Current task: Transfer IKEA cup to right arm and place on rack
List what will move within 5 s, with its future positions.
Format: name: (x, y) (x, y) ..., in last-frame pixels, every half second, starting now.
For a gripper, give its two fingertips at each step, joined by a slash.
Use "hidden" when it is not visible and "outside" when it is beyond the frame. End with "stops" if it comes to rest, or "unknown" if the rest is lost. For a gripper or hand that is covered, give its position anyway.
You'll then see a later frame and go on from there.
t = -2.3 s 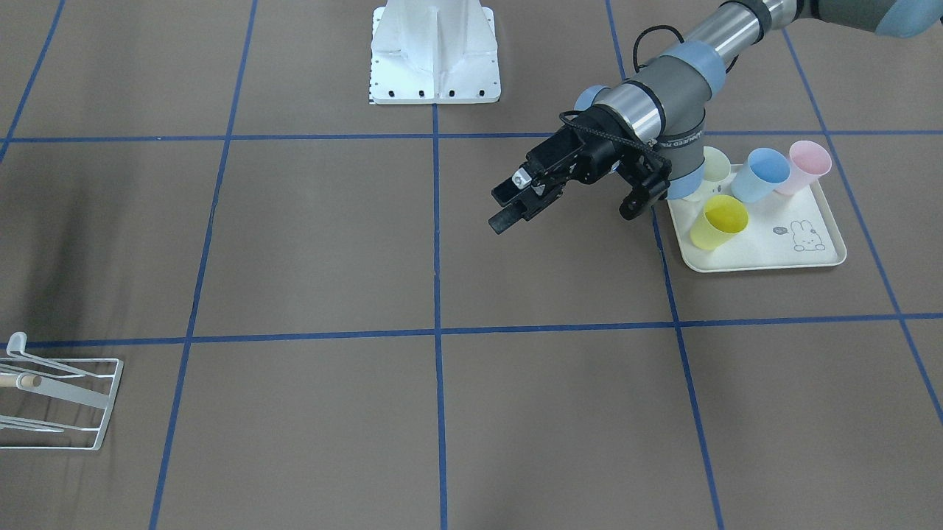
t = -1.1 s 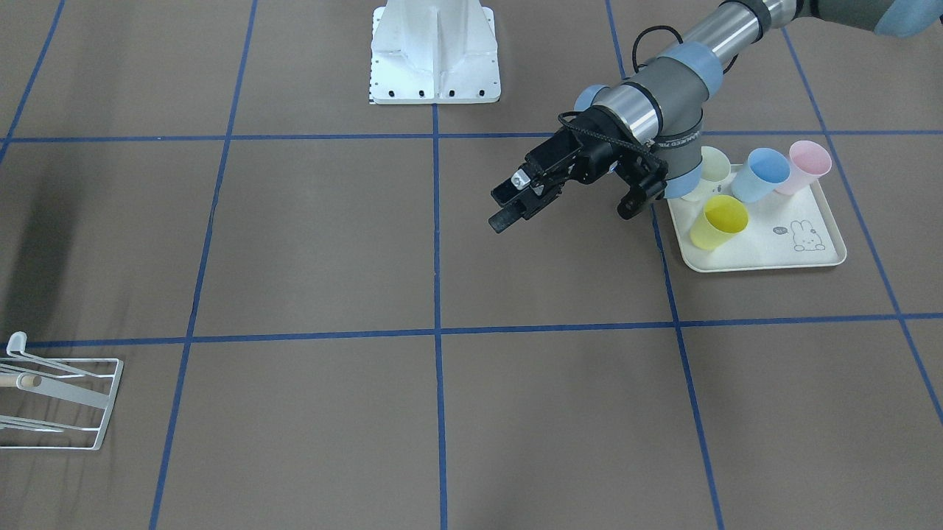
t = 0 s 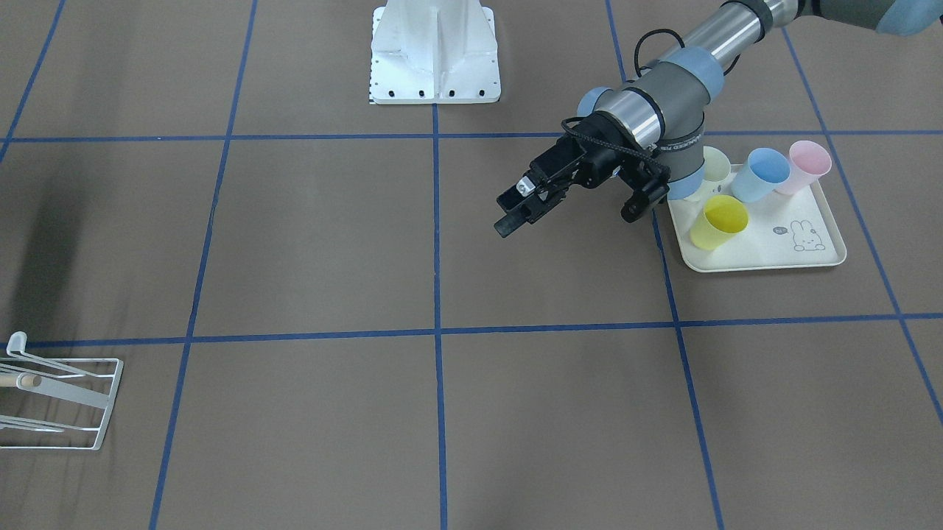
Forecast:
robot's left gripper: (498, 231)/(501, 207) (501, 232)/(504, 208) (500, 232)/(504, 208) (500, 230)/(503, 206) (506, 221)/(506, 193) (594, 190)/(575, 158) (737, 174)/(705, 148) (779, 181)/(741, 159) (773, 202)/(732, 182) (762, 213)/(724, 196) (760, 219)/(724, 203)
robot's right gripper: outside outside outside outside outside outside outside (102, 310)/(70, 328) (212, 291)/(180, 310) (246, 280)/(214, 300) (250, 278)/(218, 298)

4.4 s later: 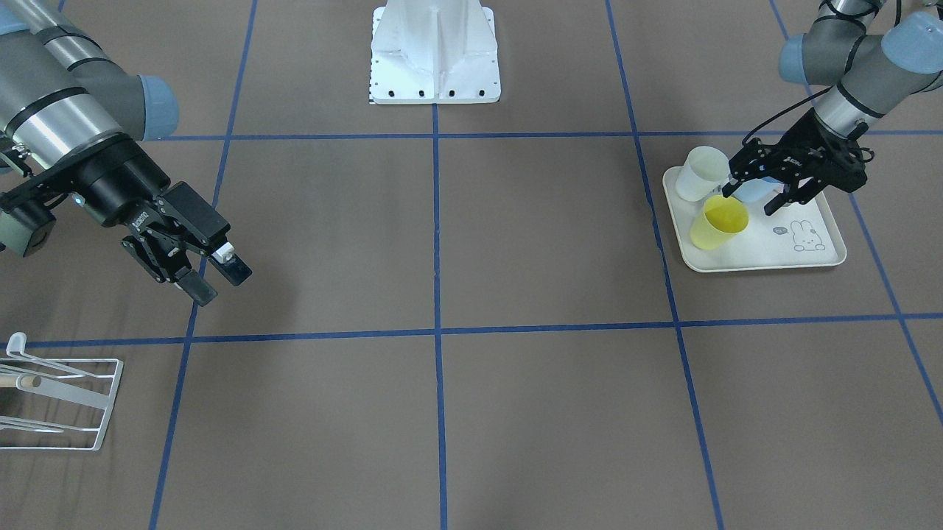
yellow cup: (719, 222) (719, 224) (719, 226) (719, 229) (719, 230) (719, 230) (719, 230) (720, 230) (720, 230) (751, 243) (745, 263)
robot's left gripper: (763, 212)/(724, 195) (760, 217)/(724, 202) (764, 221)/(729, 206) (772, 223)/(737, 206) (765, 235)/(729, 220) (766, 239)/(729, 225) (764, 242)/(731, 230) (755, 241)/(730, 232) (743, 236)/(742, 235) (785, 244)/(784, 243) (785, 275)/(784, 275)
robot's right gripper: (243, 282)/(212, 301) (249, 279)/(218, 299) (250, 277)/(219, 297) (250, 277)/(219, 297) (249, 280)/(217, 300) (245, 281)/(215, 301) (244, 280)/(214, 300) (245, 279)/(215, 300) (245, 277)/(215, 298) (247, 273)/(218, 294) (263, 269)/(236, 289)

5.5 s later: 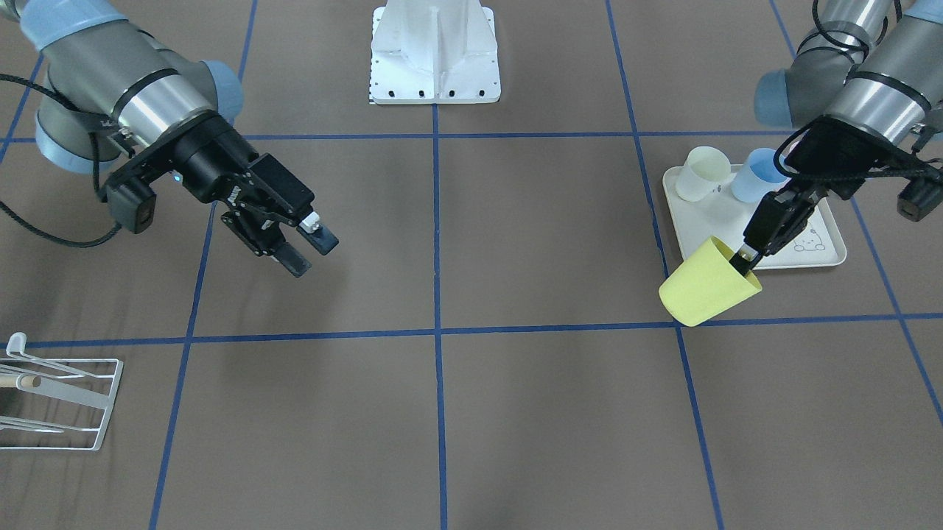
yellow cup: (709, 284) (675, 250) (632, 221) (565, 200) (540, 195) (520, 193) (501, 191) (490, 187) (480, 183) (474, 177) (470, 171)
robot's left gripper: (732, 277)/(731, 277) (695, 263)/(696, 263) (627, 216)/(628, 215) (561, 201)/(562, 201) (533, 208)/(534, 208) (523, 205)/(524, 205) (503, 195)/(503, 195) (491, 193)/(492, 193) (483, 187)/(484, 187) (477, 178)/(478, 178) (473, 174)/(473, 174)
robot's right gripper: (331, 250)/(306, 273) (416, 209)/(392, 237) (452, 178)/(433, 211) (468, 163)/(452, 199) (473, 166)/(457, 201) (474, 170)/(457, 204) (475, 176)/(458, 209) stops

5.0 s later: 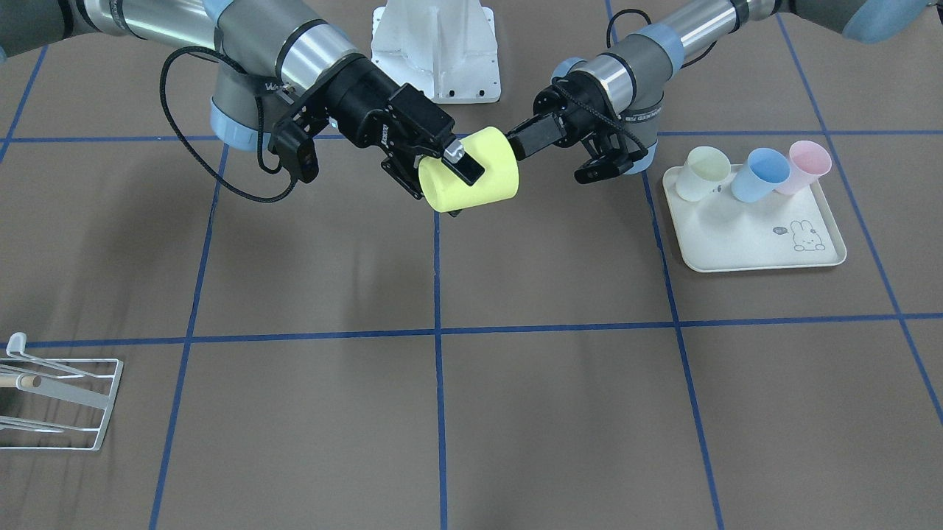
yellow cup: (470, 171) (468, 175) (390, 202) (257, 247) (124, 292) (50, 306) (0, 311) hidden hidden hidden (0, 350)
robot's left gripper: (473, 174)/(473, 174) (468, 172)/(478, 168) (470, 168)/(501, 152) (471, 177)/(487, 148) (480, 199)/(473, 165) (496, 196)/(477, 162) (506, 198)/(484, 165) stops
robot's right gripper: (478, 179)/(462, 211) (479, 198)/(466, 219) (456, 216)/(444, 238) (365, 284)/(343, 304) (154, 323)/(115, 335) outside outside outside outside outside outside

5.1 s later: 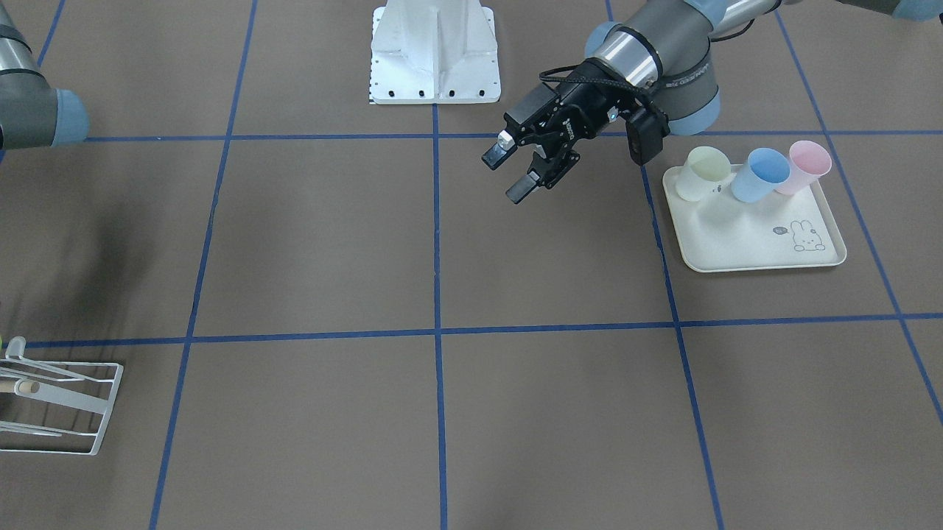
robot's left gripper: (510, 199)/(488, 166) (510, 199)/(489, 167) (512, 195)/(490, 162) (597, 186)/(563, 156) (749, 176)/(704, 150) (858, 168)/(806, 145) (880, 176)/(829, 155) (882, 179)/(833, 160) (883, 179)/(834, 160) (876, 179)/(828, 159) (861, 178)/(815, 157)
robot's right gripper: outside outside outside outside (29, 277)/outside (147, 251)/(91, 266) (214, 235)/(166, 253) (225, 233)/(177, 251) stops

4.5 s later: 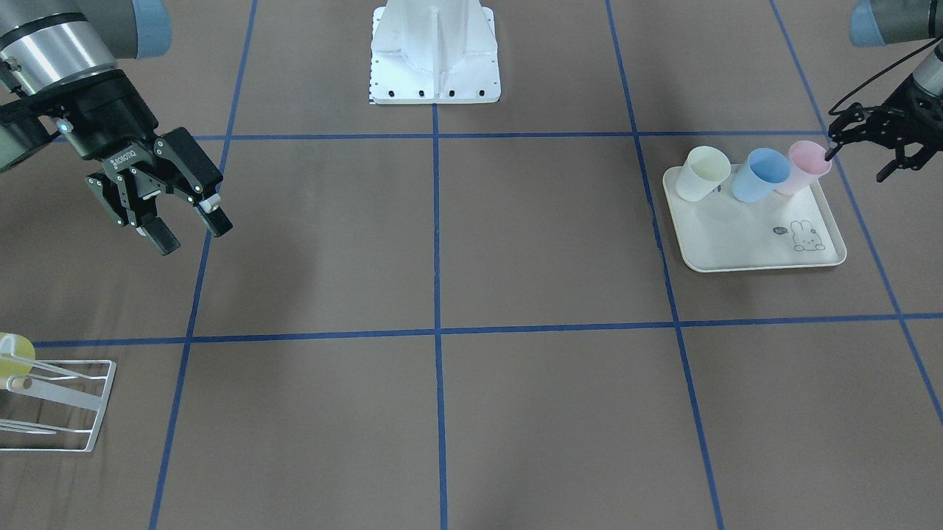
pink cup: (803, 166) (803, 166) (803, 166) (802, 166) (824, 170) (853, 195) (879, 227) (802, 229) (724, 232) (644, 220) (567, 205)
robot's left gripper: (875, 179)/(827, 159) (860, 178)/(814, 157) (846, 178)/(806, 159) (822, 175)/(810, 169) (833, 175)/(832, 174) (899, 193)/(898, 192) (904, 227)/(903, 226) (856, 241)/(854, 240) (743, 238)/(742, 238) (628, 227)/(628, 226) (550, 200)/(551, 200)
robot's right gripper: (224, 235)/(175, 252) (222, 235)/(174, 252) (222, 234)/(174, 251) (222, 234)/(174, 251) (223, 232)/(175, 249) (225, 232)/(176, 250) (229, 232)/(180, 250) (243, 228)/(194, 247) (326, 207)/(281, 229) (376, 171)/(343, 204) (395, 144)/(372, 184)

